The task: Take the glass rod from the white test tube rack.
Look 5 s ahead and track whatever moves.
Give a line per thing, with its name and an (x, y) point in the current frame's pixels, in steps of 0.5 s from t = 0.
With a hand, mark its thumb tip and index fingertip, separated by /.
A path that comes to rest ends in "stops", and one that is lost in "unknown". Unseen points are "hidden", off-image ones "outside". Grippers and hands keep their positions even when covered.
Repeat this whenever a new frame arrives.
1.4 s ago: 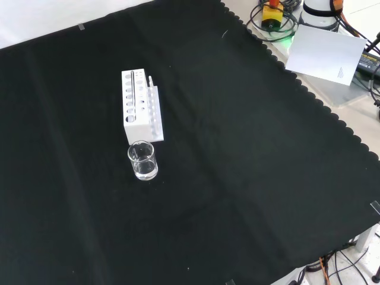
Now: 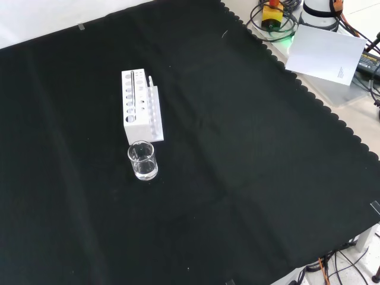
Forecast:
white robot hand: outside outside (172, 16)/(136, 12) (164, 26)/(129, 23) (155, 40)/(123, 38) (150, 51)/(120, 50) (145, 62)/(117, 62) (144, 69)/(118, 71) (145, 75)/(121, 77) (146, 80)/(123, 82) (142, 80)/(125, 83)

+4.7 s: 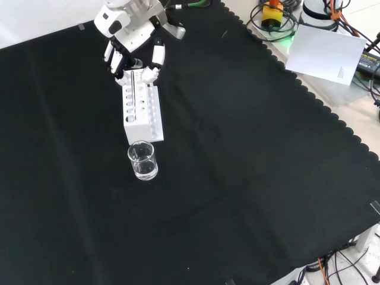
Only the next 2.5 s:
thin glass rod: (134, 102) (134, 102) (135, 102) (134, 99) (128, 89) (130, 78)
white robot hand: (145, 80)/(123, 83) (139, 80)/(126, 83) (138, 81)/(129, 81) (137, 77)/(128, 75) (134, 62)/(123, 60) (136, 47)/(123, 43)

